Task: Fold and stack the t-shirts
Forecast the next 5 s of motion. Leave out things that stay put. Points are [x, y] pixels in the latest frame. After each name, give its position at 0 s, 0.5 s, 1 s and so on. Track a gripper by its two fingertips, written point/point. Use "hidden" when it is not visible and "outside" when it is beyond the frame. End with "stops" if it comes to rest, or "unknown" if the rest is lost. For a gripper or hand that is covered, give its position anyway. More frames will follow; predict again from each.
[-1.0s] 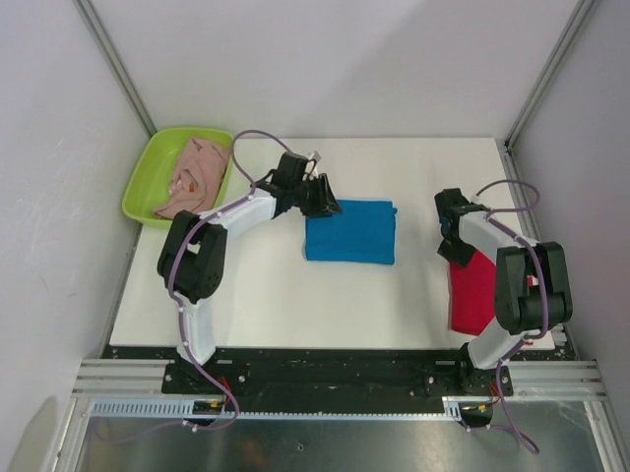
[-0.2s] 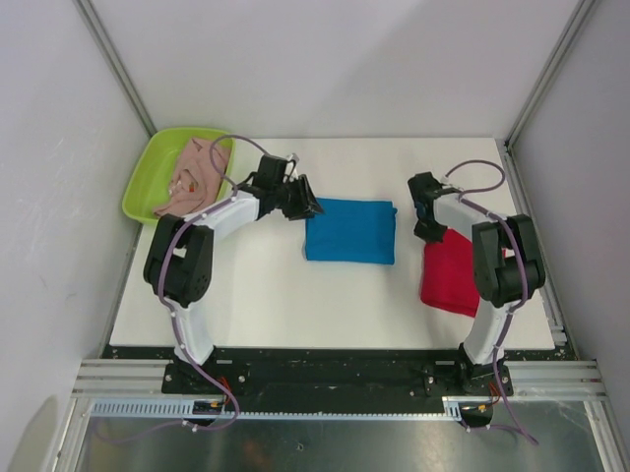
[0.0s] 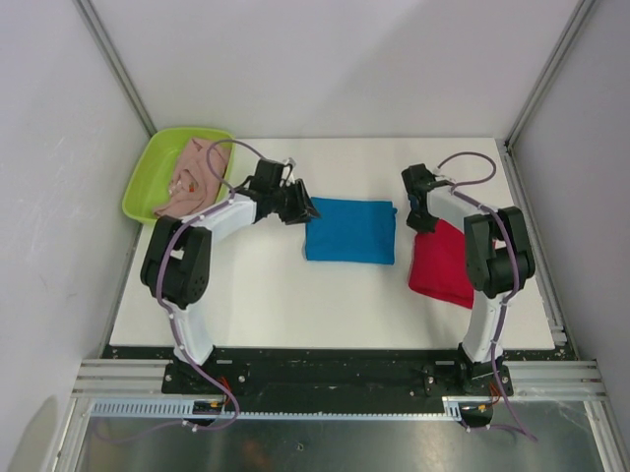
blue folded t-shirt: [350, 231] [350, 231] [350, 231] [350, 231] [350, 231] [350, 230] [357, 226] [377, 224] [418, 230] [442, 233] [453, 231]
robot's left gripper: [312, 220]/[320, 217] [302, 231]/[312, 227] [297, 244]/[308, 239] [300, 249]/[311, 245] [305, 256]/[314, 252] [310, 254]/[310, 254] [315, 241]/[315, 241] [335, 234]/[335, 234] [375, 235]/[375, 235] [398, 241]/[398, 241] [408, 237]/[408, 237]
robot's right gripper: [422, 232]/[422, 232] [406, 220]/[420, 226] [383, 207]/[401, 216] [379, 208]/[394, 216] [378, 211]/[388, 216] [381, 215]/[381, 215] [387, 203]/[387, 203] [404, 196]/[404, 196] [451, 203]/[451, 203] [482, 216]/[482, 216] [496, 212]/[496, 212]

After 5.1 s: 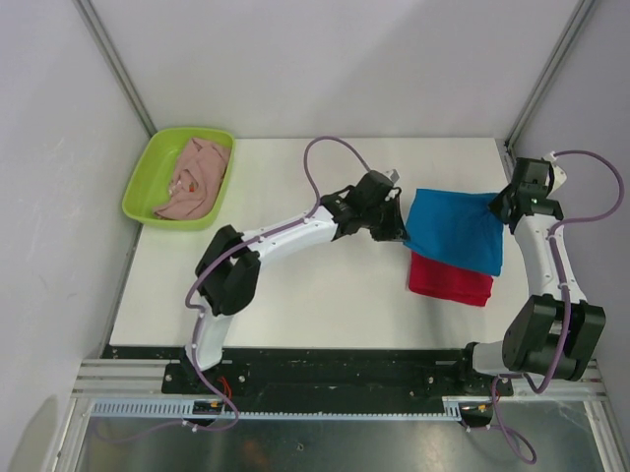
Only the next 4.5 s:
blue folded t-shirt: [456, 230] [457, 237] [452, 251] [452, 256] [451, 257] [450, 257] [451, 258] [457, 262] [485, 275] [486, 276]
red folded t-shirt: [450, 260] [450, 260] [450, 260] [450, 260] [450, 260] [450, 260] [451, 261] [456, 265] [482, 277] [483, 278]
robot's left gripper: [409, 239]/[409, 239] [417, 251]/[417, 251] [409, 272]/[409, 272] [400, 280]/[414, 280] [366, 258]/[388, 256] [340, 248]/[361, 244] [337, 247]/[357, 243] [332, 250]/[352, 246] [330, 253]/[350, 249] [311, 258]/[339, 254]
robot's right gripper: [498, 210]/[498, 210] [497, 214]/[497, 214] [492, 232]/[492, 232] [495, 224]/[513, 240] [422, 205]/[444, 214] [400, 209]/[425, 211] [376, 224]/[399, 230] [393, 239]/[414, 251] [417, 260]/[437, 275] [388, 238]/[413, 251]

